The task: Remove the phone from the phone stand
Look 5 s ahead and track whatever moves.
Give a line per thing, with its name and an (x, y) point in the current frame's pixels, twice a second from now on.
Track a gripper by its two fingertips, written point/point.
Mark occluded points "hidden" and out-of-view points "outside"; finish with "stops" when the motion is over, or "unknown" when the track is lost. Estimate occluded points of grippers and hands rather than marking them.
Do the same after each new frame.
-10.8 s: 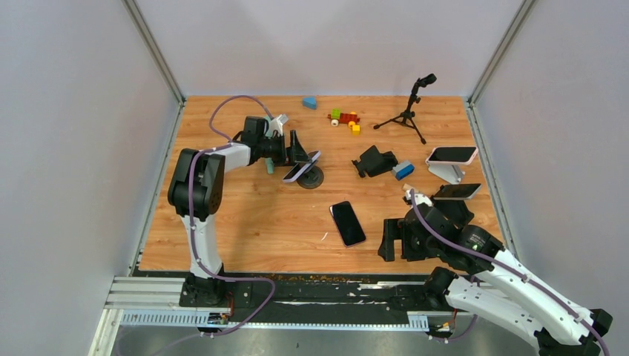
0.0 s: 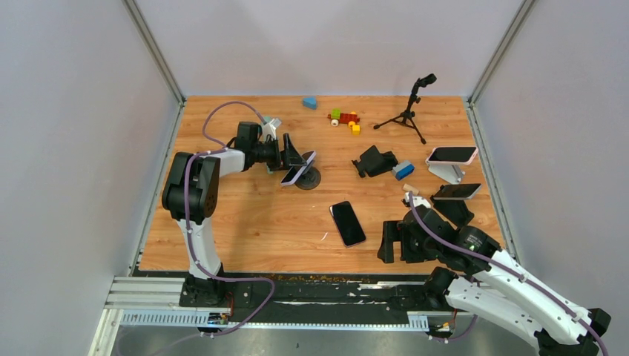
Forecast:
robot's left gripper: (293, 167)/(306, 163) (294, 169)/(307, 166) (294, 169)/(306, 166) (297, 164)/(308, 161) (302, 161)/(311, 157) (303, 158)/(312, 155) (305, 165)/(317, 163) stops

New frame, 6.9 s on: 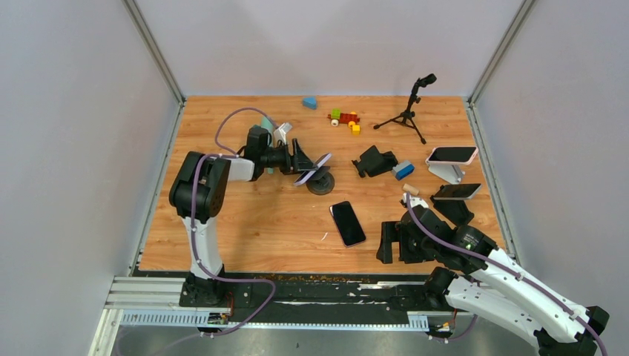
phone in lavender case: (313, 170) (304, 172) (295, 174) (295, 174) (301, 172) stops
black round-base phone stand: (319, 180) (314, 180) (308, 181) stops
robot's left gripper: (309, 170)/(318, 167) (304, 174)/(313, 170) (289, 179)/(297, 171) (288, 177)/(297, 169) (288, 175)/(299, 167) (268, 165)/(287, 156) (225, 154)/(250, 142) (239, 163)/(261, 150) (284, 183)/(303, 170) (290, 179)/(306, 164) (289, 181)/(305, 166)

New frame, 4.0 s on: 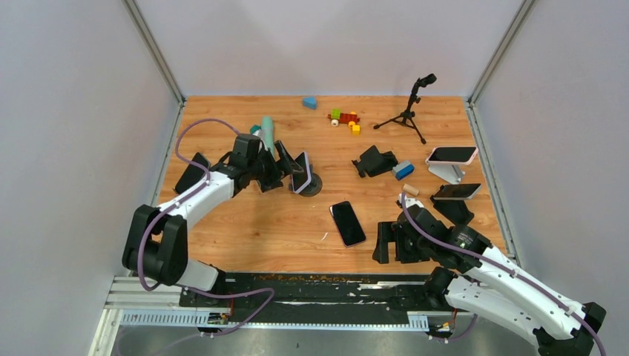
robot's left gripper: (283, 183)/(302, 170) (291, 180)/(307, 165) (289, 181)/(304, 166) (290, 180)/(305, 165) (292, 179)/(306, 164) (293, 178)/(308, 163) (293, 179)/(308, 165) (293, 179)/(307, 167) (292, 176)/(306, 165) (295, 159)/(300, 156) (286, 168)/(305, 158)

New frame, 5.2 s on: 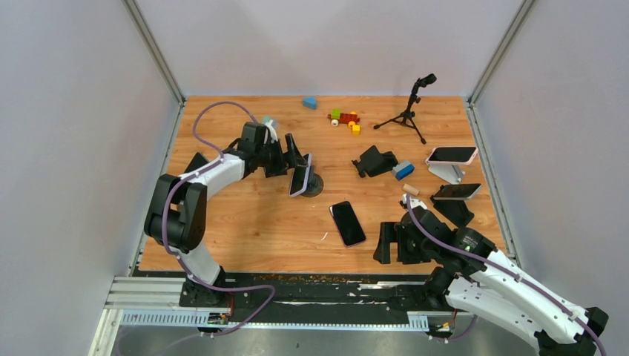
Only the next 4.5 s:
robot's left gripper: (288, 172)/(307, 165) (290, 174)/(307, 168) (292, 176)/(309, 170) (292, 179)/(309, 172) (293, 180)/(309, 174) (293, 183)/(307, 177) (295, 177)/(308, 170) (294, 178)/(304, 169) (293, 178)/(298, 168) (290, 172)/(291, 162)

